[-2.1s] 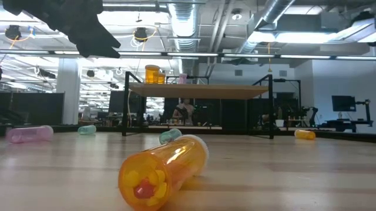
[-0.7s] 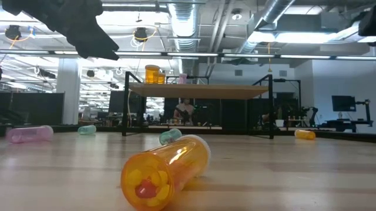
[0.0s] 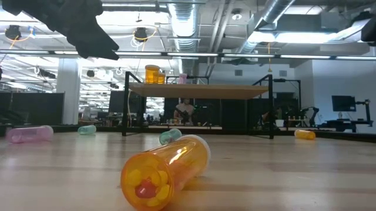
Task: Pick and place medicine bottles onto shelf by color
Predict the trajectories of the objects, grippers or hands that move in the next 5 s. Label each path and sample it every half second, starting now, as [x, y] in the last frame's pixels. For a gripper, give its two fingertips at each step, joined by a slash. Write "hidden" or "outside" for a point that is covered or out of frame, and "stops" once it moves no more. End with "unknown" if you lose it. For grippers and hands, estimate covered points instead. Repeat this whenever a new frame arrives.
small pink medicine bottle: hidden hidden [236, 61] [209, 58] [190, 55] [188, 51] [185, 44] [188, 60] [186, 72] [188, 74] [197, 83]
robot's left gripper: [118, 58]/[118, 50] [118, 58]/[118, 50] [118, 58]/[118, 50] [118, 58]/[117, 50] [119, 57]/[118, 49] [121, 54]/[121, 45] [131, 59]/[131, 51] [130, 61]/[130, 54] stops
robot's right gripper: outside outside [294, 49]/[286, 57] [202, 44]/[202, 48] [187, 41]/[190, 45] [187, 40]/[190, 45] [184, 30]/[188, 34] [188, 55]/[191, 58] [186, 63]/[190, 67] [184, 63]/[188, 66] [188, 62]/[192, 65]

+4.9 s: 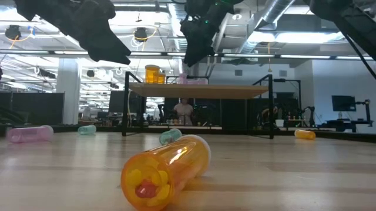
small pink medicine bottle: [197, 83] [197, 83] [197, 83] [197, 83] [197, 83] [196, 83] [196, 83] [196, 82] [193, 73] [184, 57] [179, 47]
robot's left gripper: [130, 62]/[130, 55] [127, 66]/[127, 59] [130, 62]/[130, 54] [129, 63]/[129, 55] [129, 63]/[129, 55] [129, 63]/[129, 55] [129, 63]/[130, 54] [129, 63]/[130, 54] [130, 62]/[130, 54] [142, 46]/[142, 36] [157, 48]/[161, 39]
robot's right gripper: [186, 63]/[190, 67] [196, 38]/[199, 42] [207, 52]/[210, 55] [206, 77]/[210, 80] [205, 86]/[210, 88] [202, 84]/[207, 86] [203, 84]/[206, 86] [204, 84]/[206, 85] [200, 73]/[202, 75] [195, 56]/[195, 60] [193, 45]/[192, 50]

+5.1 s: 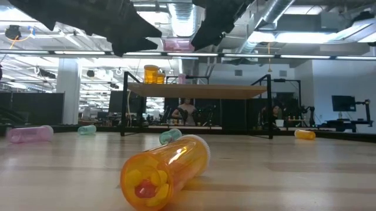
small pink medicine bottle: [179, 46] [178, 45] [178, 45] [176, 44] [172, 40] [171, 35] [171, 31] [172, 29] stops
robot's left gripper: [157, 46]/[161, 36] [157, 48]/[161, 38] [158, 49]/[161, 38] [157, 50]/[161, 39] [157, 51]/[160, 42] [156, 52]/[160, 42] [145, 38]/[146, 27] [155, 32]/[156, 20] [162, 38]/[164, 26] [162, 35]/[163, 30] [162, 35]/[163, 31]
robot's right gripper: [193, 45]/[192, 50] [193, 45]/[192, 50] [192, 44]/[191, 50] [190, 42]/[189, 48] [182, 35]/[182, 41] [181, 32]/[181, 38] [183, 27]/[183, 33] [182, 23]/[182, 29] stops

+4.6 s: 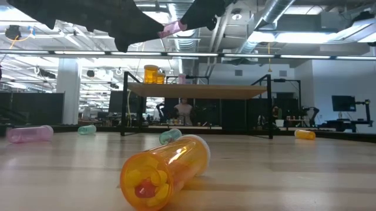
small pink medicine bottle: [172, 29] [173, 26] [173, 22] [167, 13] [159, 1] hidden hidden hidden hidden [159, 14] [180, 48]
robot's left gripper: [162, 35]/[163, 30] [162, 35]/[163, 31] [162, 34]/[163, 30] [165, 18]/[164, 14] outside outside outside outside [160, 6]/outside [161, 22]/[160, 9] [139, 24]/[140, 15]
robot's right gripper: [182, 23]/[182, 29] [182, 22]/[182, 30] [185, 16]/[186, 29] outside/[196, 13] outside/[194, 11] outside/[165, 9] outside outside outside [158, 9]/[159, 17] [178, 52]/[183, 55]

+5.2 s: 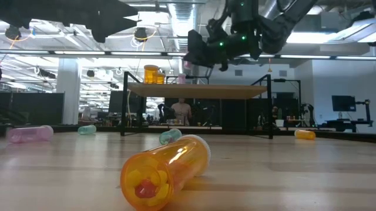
small pink medicine bottle: [189, 61] [182, 58] hidden hidden hidden hidden hidden [179, 77] stops
robot's left gripper: [136, 23]/[138, 13] [136, 24]/[138, 14] [136, 24]/[138, 14] [136, 24]/[138, 14] [136, 24]/[138, 14] [137, 24]/[138, 14] [136, 27]/[137, 19] [107, 40]/[105, 30] [102, 63]/[102, 55] [92, 84]/[96, 82] [70, 100]/[73, 94]
robot's right gripper: [184, 59]/[188, 62] [175, 53]/[179, 56] [173, 76]/[178, 78] [174, 81]/[180, 82] [174, 81]/[180, 83] [173, 81]/[183, 84] [177, 77]/[187, 80] [179, 56]/[190, 61] outside/[200, 6] outside/[210, 7] outside/[215, 8]

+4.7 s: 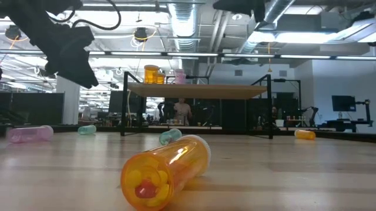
large pink medicine bottle: [30, 134] [30, 134] [30, 134] [27, 134] [25, 134] [24, 134] [25, 135] [26, 135] [26, 135] [26, 135] [39, 131]
robot's left gripper: [91, 88]/[96, 85] [52, 99]/[53, 91] [35, 112]/[35, 108] [35, 127]/[35, 127] [22, 141]/[17, 146] [22, 141]/[15, 144] [54, 113]/[50, 110] [31, 116]/[23, 114] [25, 132]/[7, 134] [23, 140]/[7, 145] [36, 138]/[31, 140]

